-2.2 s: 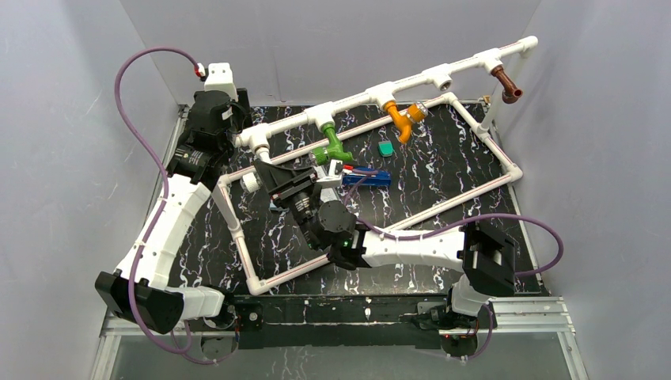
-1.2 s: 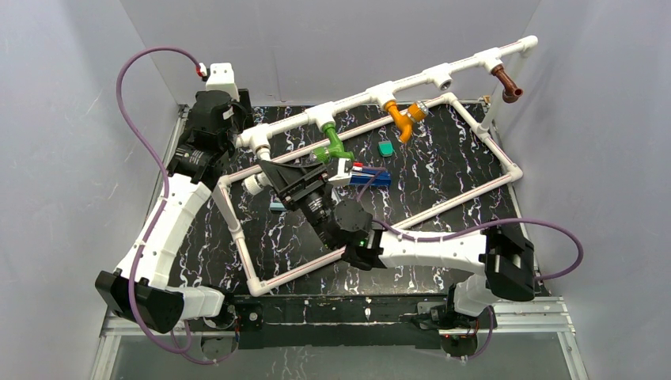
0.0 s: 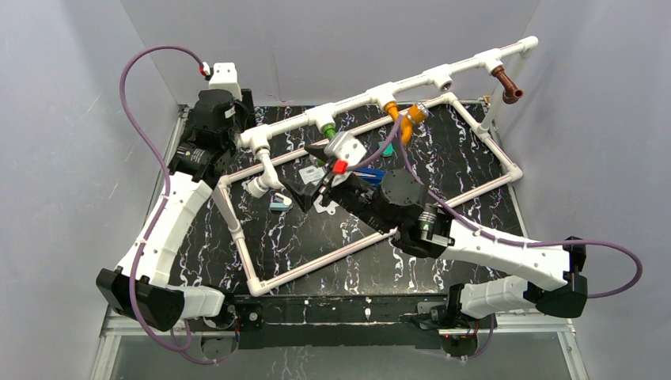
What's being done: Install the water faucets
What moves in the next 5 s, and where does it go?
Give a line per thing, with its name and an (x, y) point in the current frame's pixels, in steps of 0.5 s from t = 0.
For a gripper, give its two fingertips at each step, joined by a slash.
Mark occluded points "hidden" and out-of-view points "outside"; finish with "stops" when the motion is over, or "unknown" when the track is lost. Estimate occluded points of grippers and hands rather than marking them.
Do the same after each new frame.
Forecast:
right gripper: (280, 180)/(305, 148) (284, 195)/(290, 154) (274, 191)/(272, 162) (264, 185)/(262, 167) (264, 182)/(266, 165) (261, 176)/(274, 165) (260, 171)/(275, 173) (258, 165)/(270, 176) (255, 163)/(266, 177) (249, 164)/(264, 178) (257, 173)/(273, 181)

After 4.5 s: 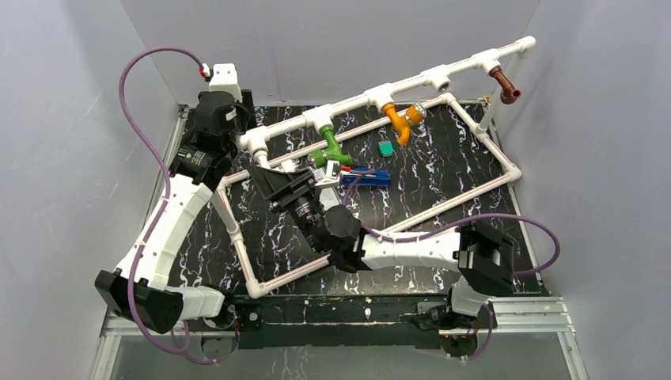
right gripper: (248, 165)/(264, 178) (258, 174)/(274, 181) (268, 189)/(288, 180) (277, 202)/(294, 175) (284, 208)/(283, 171) (277, 198)/(276, 168) (270, 187)/(268, 165) (268, 184)/(273, 168) (268, 184)/(282, 174) (258, 175)/(276, 175) (255, 167)/(266, 178)

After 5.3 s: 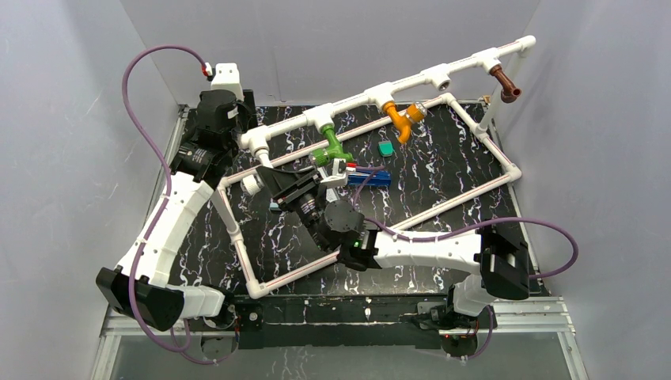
right gripper: (256, 166)/(265, 178) (258, 166)/(269, 181) (267, 174)/(279, 184) (282, 177)/(297, 179) (283, 181)/(308, 158) (293, 200)/(302, 159) (281, 200)/(274, 173) (264, 194)/(260, 172) (260, 192)/(258, 174) (261, 188)/(260, 170) (264, 182)/(266, 172)

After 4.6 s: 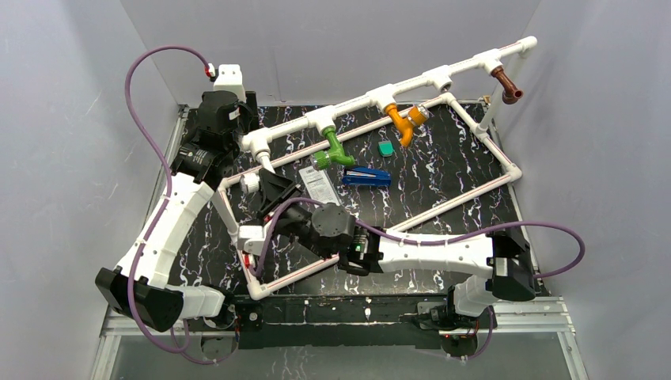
white plastic faucet: (261, 172) (267, 172) (272, 172) (277, 172) stops
right gripper: (261, 186)/(261, 168) (265, 180)/(268, 173) (269, 175)/(274, 178) (273, 170)/(281, 183) (281, 170)/(290, 184) (287, 179)/(301, 178) (287, 197)/(305, 167) (291, 208)/(297, 170) (281, 198)/(278, 166) (273, 188)/(271, 161) (271, 185)/(272, 162)

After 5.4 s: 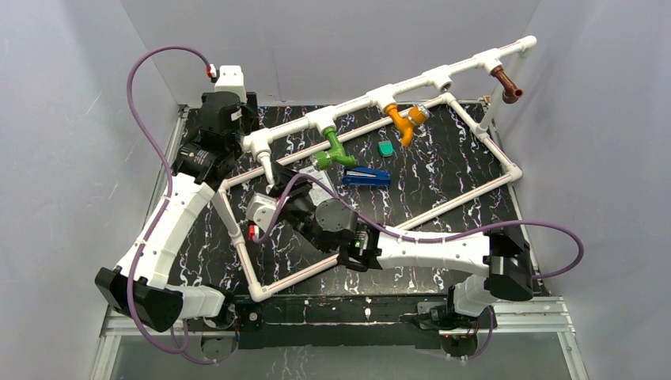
right gripper: (269, 185)/(276, 162) (258, 177)/(277, 161) (256, 163)/(273, 166) (259, 181)/(272, 162) (263, 206)/(273, 165) (260, 192)/(265, 165) (264, 181)/(269, 162) (263, 180)/(270, 161) (261, 178)/(273, 158) (261, 193)/(290, 157) (306, 214)/(331, 149)

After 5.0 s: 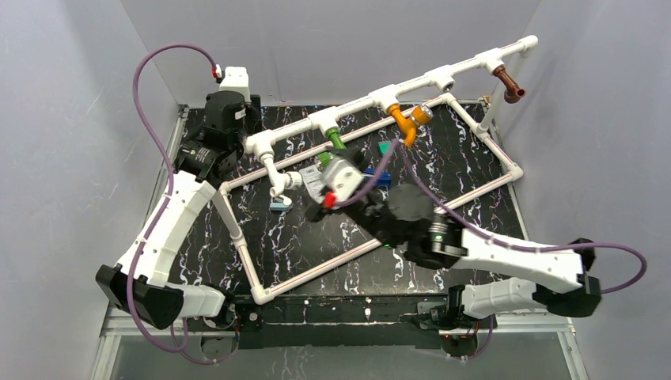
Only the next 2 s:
left gripper: (241, 142)/(243, 156) (251, 127)/(241, 141) (261, 111)/(239, 125) (263, 85)/(252, 122) (268, 120)/(250, 158)
right gripper: (307, 214)/(331, 149) (337, 214)/(370, 166) (367, 213)/(408, 183) (390, 200)/(430, 183) (422, 194)/(464, 194)

